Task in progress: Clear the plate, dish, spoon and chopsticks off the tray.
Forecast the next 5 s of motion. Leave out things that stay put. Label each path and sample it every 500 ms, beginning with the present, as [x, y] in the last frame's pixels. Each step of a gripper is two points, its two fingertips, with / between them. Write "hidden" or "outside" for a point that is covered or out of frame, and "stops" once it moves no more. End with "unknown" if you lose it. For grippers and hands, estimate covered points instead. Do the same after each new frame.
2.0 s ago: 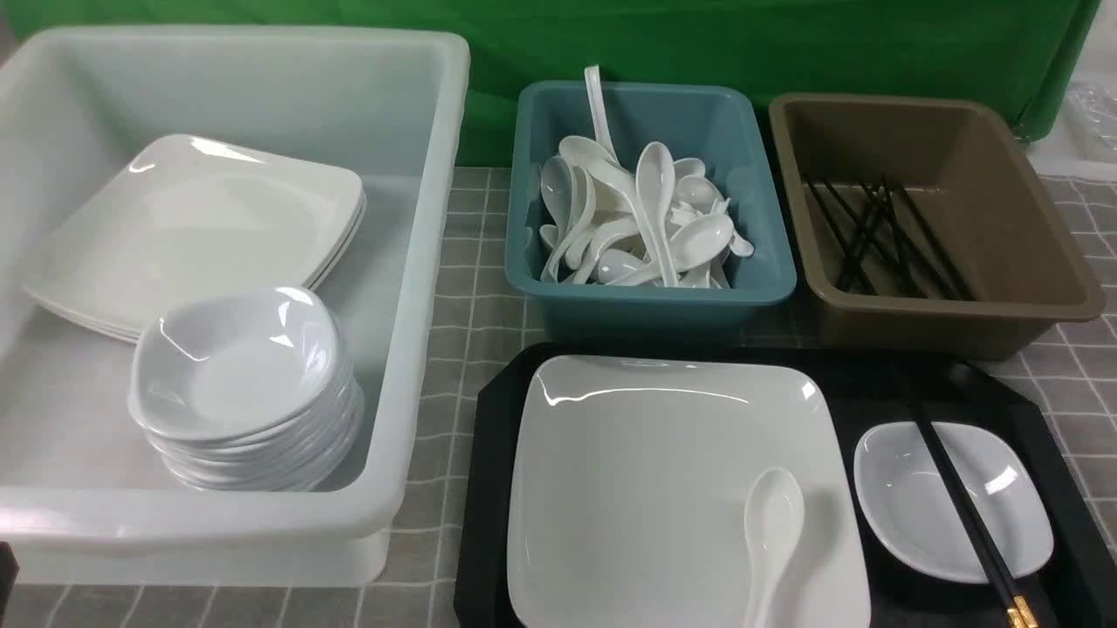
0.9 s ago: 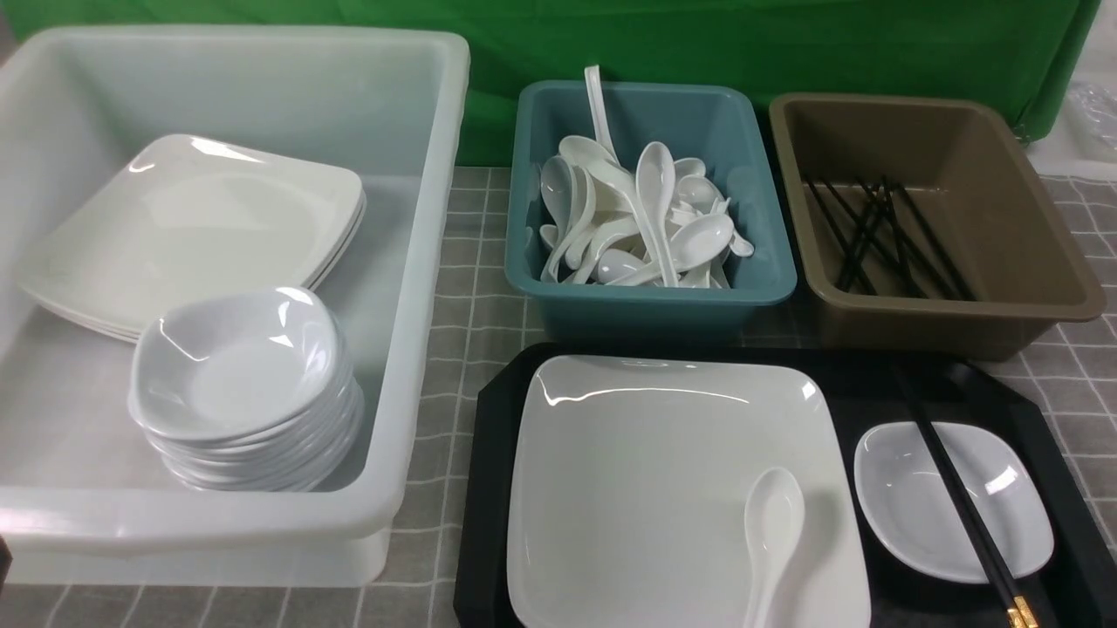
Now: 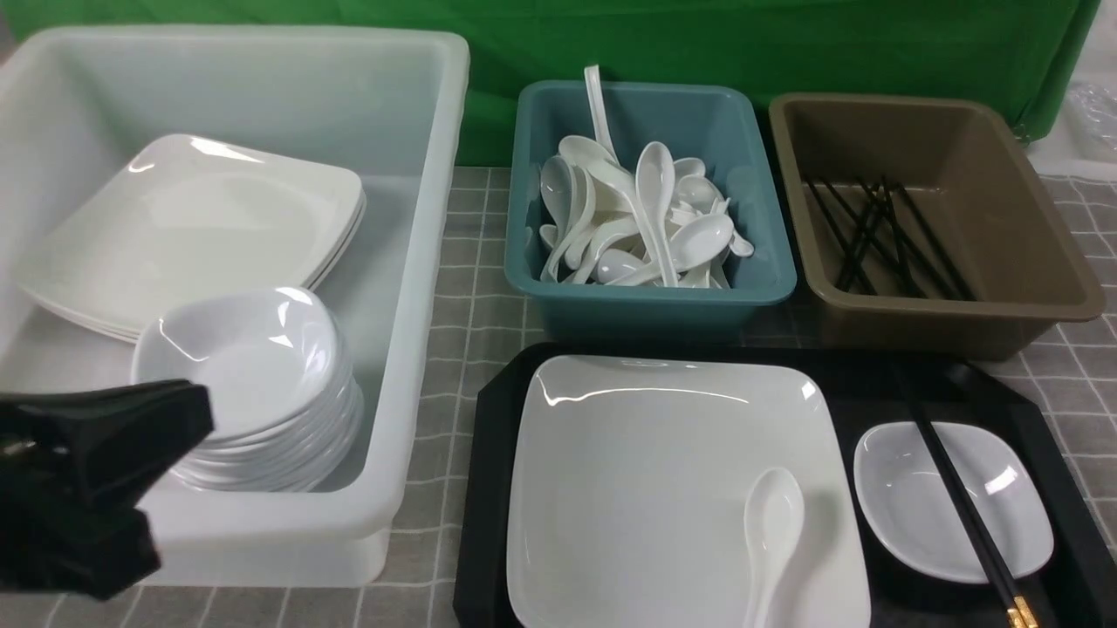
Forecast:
black chopsticks with gold ends: [962, 499] [962, 499] [962, 499] [963, 500] [971, 503] [957, 494] [934, 348] [913, 184] [867, 232] stops
robot's left gripper: [192, 402]/[194, 402] [306, 399]/[308, 400] [316, 419]/[317, 420] [327, 438]/[328, 440] [327, 431]/[328, 433] [327, 431]/[328, 433] [334, 314]/[335, 315] [350, 295]/[351, 296] [349, 340]/[351, 342] [340, 347]/[341, 349] [343, 362]/[344, 364]
robot's right gripper: outside outside outside [987, 521]/[1052, 517] [941, 534]/[998, 529] [949, 541]/[964, 536] [888, 405]/[903, 398] [898, 145]/[913, 146] [898, 181]/[942, 180] [920, 541]/[964, 497] [898, 584]/[937, 529]

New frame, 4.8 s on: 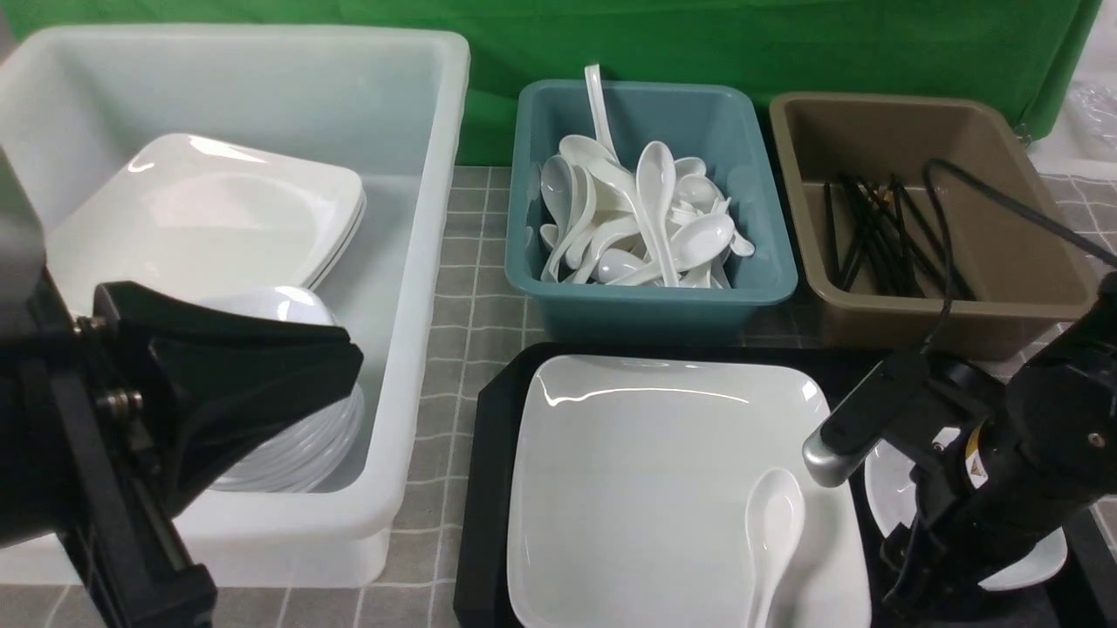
small white dish: [965, 508] [965, 508] [968, 442] [515, 251] [279, 306] [232, 351] stops
white soup spoon: [770, 551] [770, 551] [770, 551] [770, 551] [770, 551] [770, 551] [770, 551] [770, 551] hidden hidden [758, 454]
robot's left gripper: [342, 360]/[343, 362] [343, 366]/[345, 367] [325, 370]/[326, 372] outside outside outside outside [367, 488]/[368, 489] [729, 573]/[730, 574] [733, 567]/[788, 607] [730, 574]/[746, 588]
robot's right gripper: [908, 580]/[952, 524] [900, 587]/[927, 545] [938, 508]/[944, 501] [580, 255]/[587, 244] [155, 365]/[158, 353] [237, 418]/[243, 342] [503, 288]/[518, 252] outside outside stops

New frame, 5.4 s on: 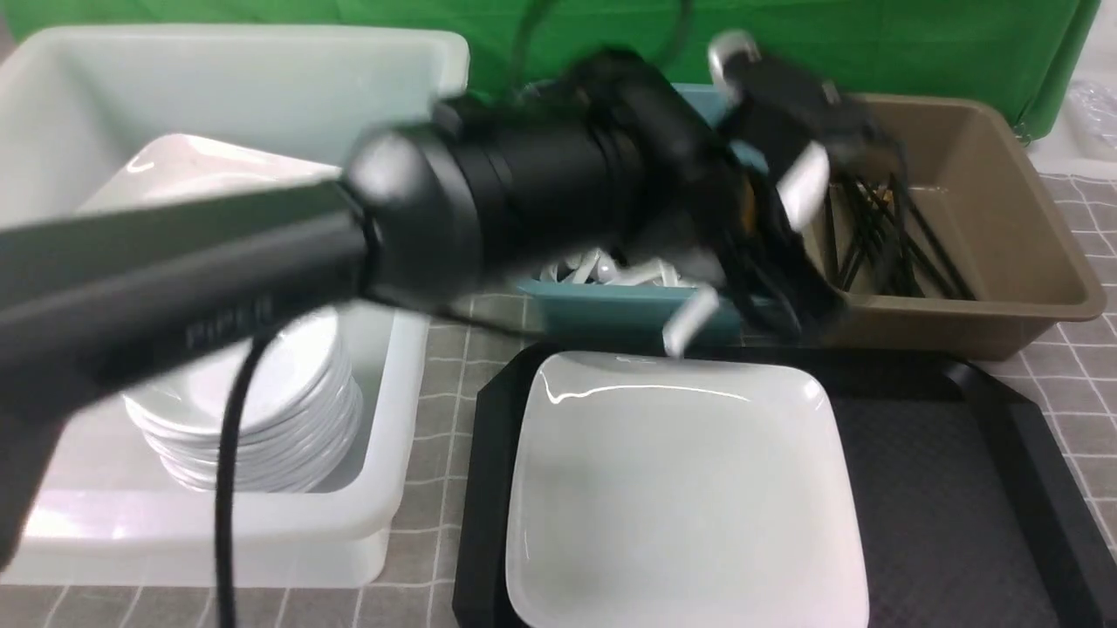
white soup spoon: [752, 246] [707, 235] [661, 224] [634, 218] stops
large white square plate: [684, 495] [684, 495] [684, 495] [684, 495] [684, 495] [684, 495] [689, 489] [699, 520] [720, 425] [454, 279] [204, 180]
robot's left gripper: [739, 264]/[756, 276] [606, 142]/[670, 175] [603, 415]/[604, 419] [554, 560]/outside [561, 583]/outside [560, 591]/outside [581, 578]/[570, 624] [605, 620]/outside [573, 569]/[573, 577] [239, 199]/[242, 204] [172, 234]/[174, 239]
robot's right gripper: outside outside outside outside outside outside outside outside outside [1046, 383]/[1048, 380] [979, 481]/[981, 476]

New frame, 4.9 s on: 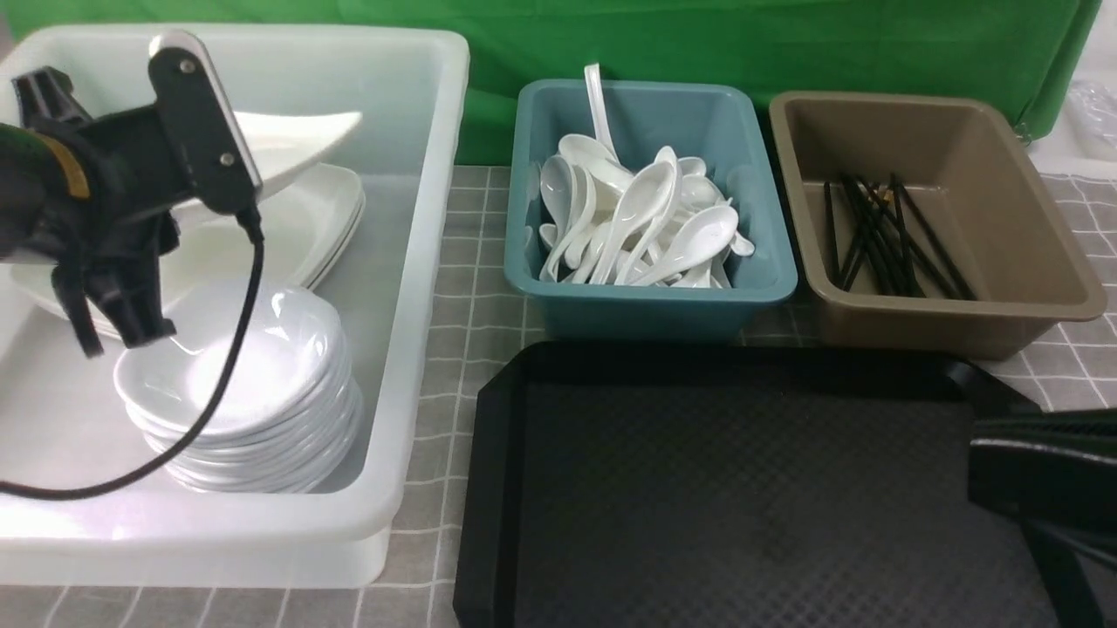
large white square plate: [206, 169] [200, 210] [196, 231] stops
robot's left gripper: [165, 217]/[167, 222] [191, 265]/[193, 269] [192, 245]/[206, 280] [192, 225]/[224, 291] [163, 124]/[226, 177] [44, 207]/[46, 207] [30, 435]/[31, 436] [20, 449]/[22, 449] stops
robot's right gripper: [980, 461]/[982, 456] [980, 542]/[982, 536] [952, 607]/[954, 601] outside outside [966, 536]/[971, 524] [964, 531]/[970, 517] [963, 533]/[971, 516] [991, 479]/[1000, 466] outside outside

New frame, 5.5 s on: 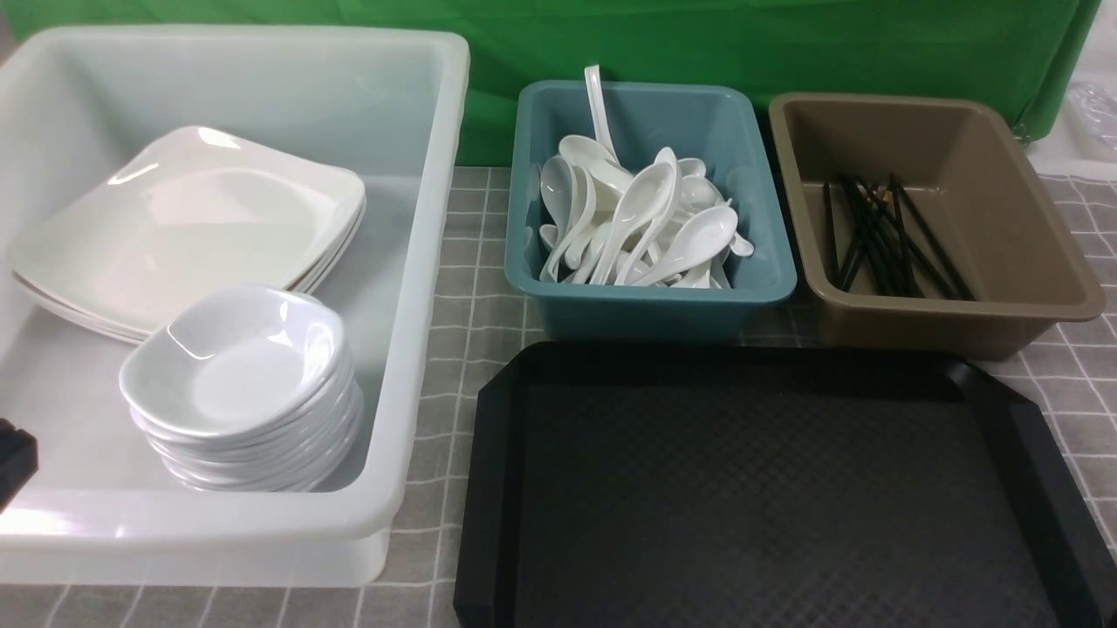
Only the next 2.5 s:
robot's left gripper: [11, 449]/[12, 449] outside outside stops

